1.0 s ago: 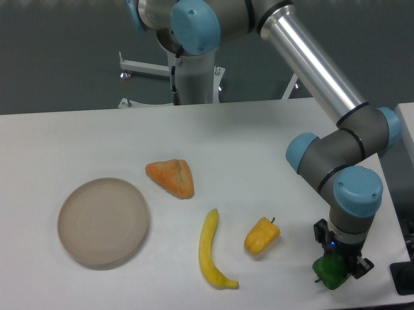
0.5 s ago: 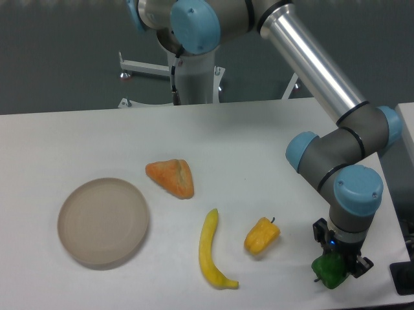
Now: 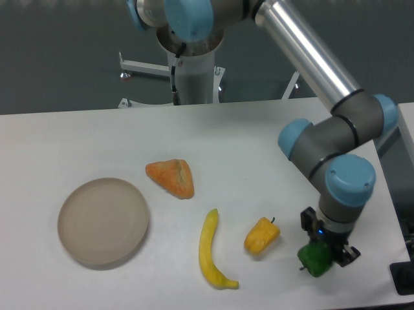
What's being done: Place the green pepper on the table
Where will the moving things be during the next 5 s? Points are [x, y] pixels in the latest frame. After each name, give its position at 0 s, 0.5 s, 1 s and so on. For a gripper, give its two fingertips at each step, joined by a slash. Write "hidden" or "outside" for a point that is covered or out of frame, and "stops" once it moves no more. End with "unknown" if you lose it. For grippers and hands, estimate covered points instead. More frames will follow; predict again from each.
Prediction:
green pepper: [317, 257] [276, 241] [249, 221] [252, 197] [264, 181] [263, 172] [255, 167] [252, 166] [249, 166] stops
gripper: [332, 260]/[317, 245] [289, 243]/[274, 228] [257, 224]/[244, 208] [261, 201]/[250, 185] [274, 185]/[267, 169] [271, 176]/[266, 161] [263, 171]/[257, 156] [260, 171]/[253, 156] [256, 171]/[250, 155] stops

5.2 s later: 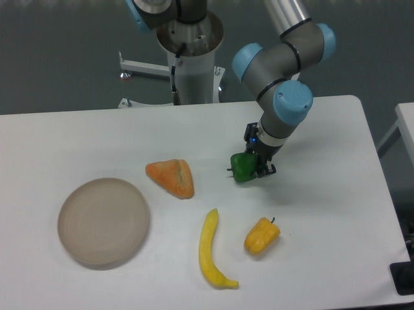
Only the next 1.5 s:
gripper: [254, 172]/[248, 156] [256, 176]/[247, 153] [267, 179]/[255, 150] [284, 186]/[266, 158]

